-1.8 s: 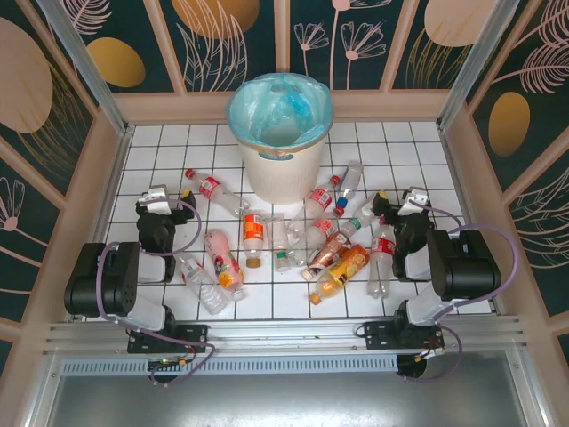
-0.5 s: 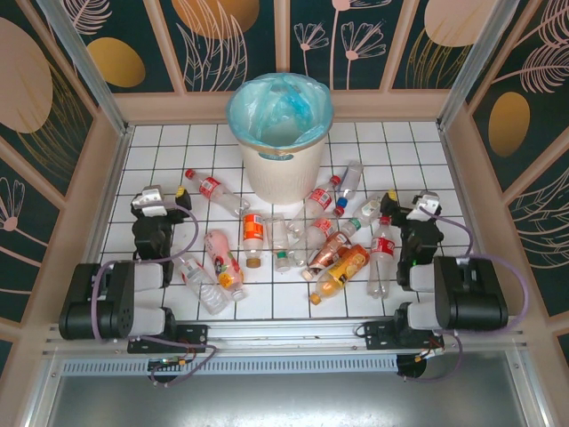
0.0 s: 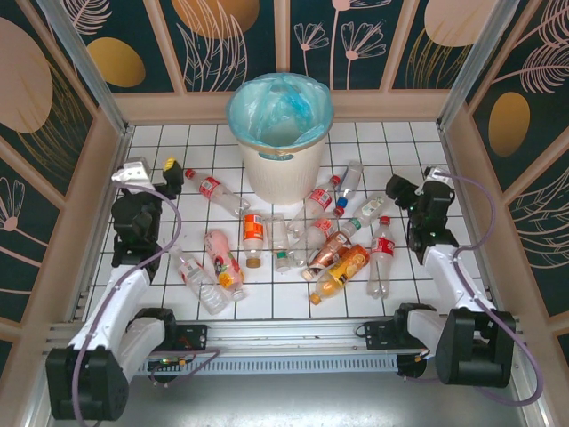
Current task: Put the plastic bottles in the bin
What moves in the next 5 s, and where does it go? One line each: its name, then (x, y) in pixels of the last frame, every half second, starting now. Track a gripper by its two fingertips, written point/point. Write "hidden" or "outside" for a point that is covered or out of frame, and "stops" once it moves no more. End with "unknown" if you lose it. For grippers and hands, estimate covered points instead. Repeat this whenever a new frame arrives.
clear bottle with red label: (381, 259) (381, 259) (381, 259) (381, 259) (381, 259) (381, 259) (383, 258) (386, 231) (378, 200) (328, 150) (278, 100)
robot's left gripper: (139, 161)/(169, 157) (218, 162)/(237, 184) (318, 209)/(320, 240) (336, 224)/(338, 253) (335, 219)/(338, 248) (332, 214)/(336, 244) (329, 214)/(333, 245) (321, 196)/(331, 229) (264, 118)/(295, 139) (207, 68)/(236, 71) (208, 117)/(231, 115)
robot's right gripper: (397, 178)/(419, 188) (378, 212)/(392, 219) (381, 212)/(395, 218) (380, 216)/(394, 222) (379, 221)/(392, 226) (380, 221)/(392, 225) (383, 219)/(390, 223) (395, 206)/(403, 209) (387, 134)/(397, 136) (280, 49)/(292, 45) (261, 52)/(271, 49)

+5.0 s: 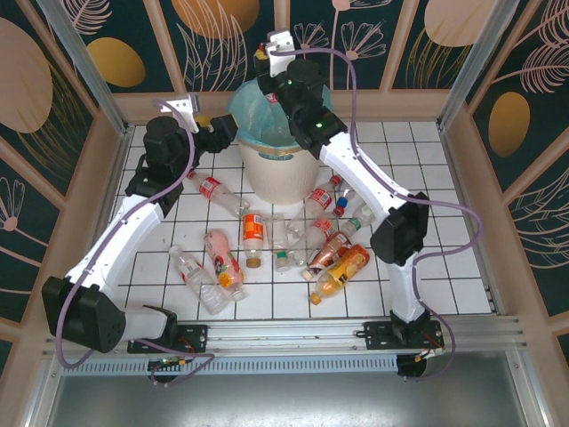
clear bottle with red label: (278, 100) (276, 112) (273, 125) (270, 138) stops
robot's left gripper: (208, 117)/(231, 115) (205, 113)/(229, 111) (201, 112)/(226, 110) (197, 112)/(223, 109) (186, 113)/(214, 112) (189, 133)/(215, 135) (209, 190)/(230, 196) (223, 216)/(241, 222) (255, 230)/(269, 238) (298, 240)/(314, 250) (298, 239)/(315, 248)
robot's right gripper: (261, 52)/(271, 48) (261, 83)/(271, 80) (259, 79)/(274, 75) (239, 77)/(255, 71) (282, 124)/(297, 121) (336, 205)/(348, 204) (336, 217)/(348, 217) (335, 220)/(345, 221) (348, 213)/(357, 216) (349, 217)/(358, 220) (348, 203)/(357, 207)

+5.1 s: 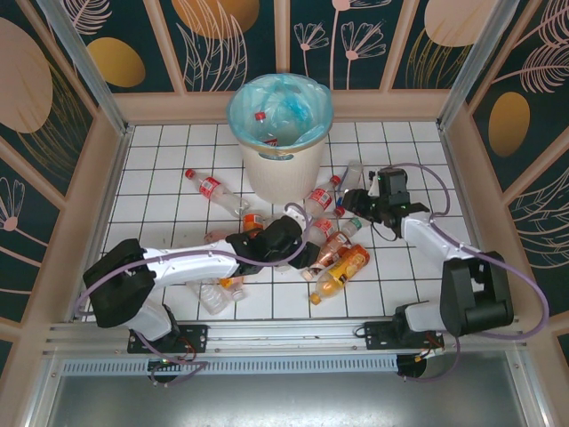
clear bottle with red label: (316, 237) (320, 236) (318, 236) (317, 236) (316, 236) (316, 236) (317, 236) (317, 230) (315, 221) (309, 198) (302, 166)
robot's left gripper: (299, 239)/(316, 248) (301, 248)/(319, 258) (298, 249)/(315, 259) (294, 250)/(311, 260) (294, 250)/(312, 260) (294, 249)/(311, 259) (294, 249)/(311, 259) (294, 238)/(313, 249) (291, 218)/(310, 230) (262, 190)/(286, 204) (234, 139)/(264, 148)
robot's right gripper: (345, 201)/(355, 205) (337, 202)/(348, 207) (327, 204)/(339, 209) (327, 206)/(340, 211) (324, 206)/(336, 211) (325, 207)/(336, 213) (328, 206)/(335, 210) (333, 194)/(339, 197) (335, 178)/(342, 180) (330, 178)/(337, 178) (331, 155)/(339, 152)

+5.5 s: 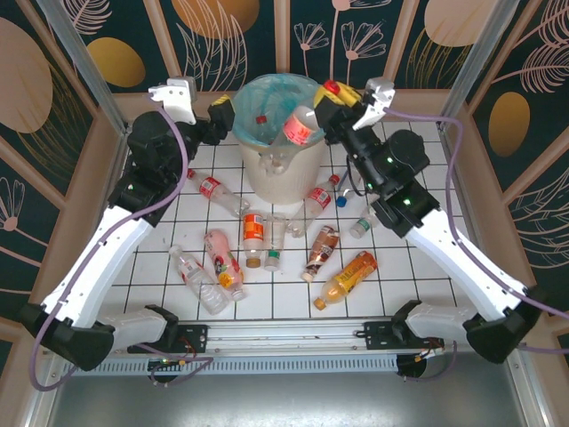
clear bottle with red label: (294, 134) (290, 125) (286, 117) (282, 138) (286, 141) stops
robot's left gripper: (196, 95)/(226, 97) (218, 119)/(242, 120) (217, 122)/(239, 123) (217, 124)/(240, 125) (219, 125)/(242, 126) (225, 128)/(246, 129) (306, 177)/(324, 196) (326, 209)/(340, 230) (320, 211)/(337, 230) (318, 219)/(336, 234) (288, 198)/(311, 211)
robot's right gripper: (323, 89)/(333, 87) (305, 55)/(317, 54) (282, 76)/(293, 73) (276, 93)/(297, 87) (275, 89)/(298, 82) (300, 121)/(321, 117) (359, 184)/(379, 185) (369, 200)/(389, 203) (348, 218)/(365, 221) (344, 226)/(359, 229) (321, 227)/(335, 223)

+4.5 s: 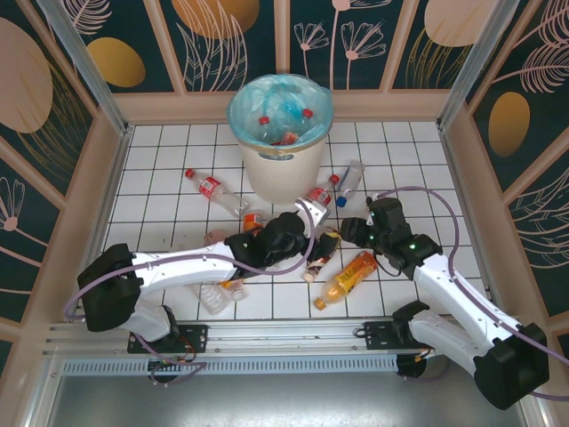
orange juice bottle: (348, 279) (348, 279) (348, 279) (348, 279) (348, 279) (348, 279) (348, 279) hidden hidden hidden (334, 180)
robot's left gripper: (317, 219)/(335, 234) (287, 198)/(310, 210) (258, 230)/(279, 247) (268, 259)/(276, 288) (260, 272)/(259, 303) (258, 267)/(259, 299) (257, 266)/(259, 299) (257, 267)/(258, 299) (261, 252)/(266, 283) (283, 173)/(306, 202) (233, 141)/(267, 154)
robot's right gripper: (344, 226)/(359, 230) (320, 226)/(334, 223) (308, 275)/(312, 256) (323, 305)/(316, 286) (323, 314)/(314, 294) (322, 314)/(312, 296) (322, 308)/(315, 296) (320, 304)/(316, 295) (309, 282)/(307, 272) (308, 233)/(313, 222) (313, 166)/(324, 157)

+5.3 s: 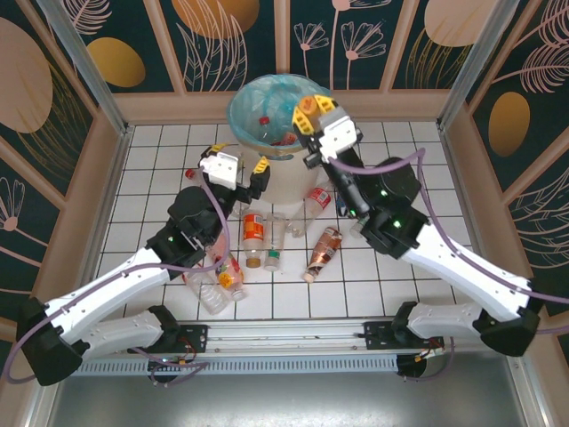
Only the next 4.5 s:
orange juice bottle: (324, 137) (308, 98) hidden hidden hidden hidden hidden hidden hidden hidden
robot's left gripper: (228, 145)/(262, 157) (216, 147)/(251, 156) (217, 147)/(253, 157) (217, 147)/(253, 157) (219, 147)/(254, 157) (241, 152)/(271, 165) (300, 186)/(320, 211) (315, 203)/(332, 228) (315, 207)/(335, 226) (308, 214)/(330, 232)
robot's right gripper: (301, 107)/(314, 100) (289, 62)/(301, 57) (295, 73)/(309, 69) (294, 74)/(308, 71) (285, 77)/(299, 72) (327, 123)/(339, 120) (361, 186)/(372, 185) (368, 188)/(378, 189) (361, 191)/(364, 192) (336, 181)/(338, 182)

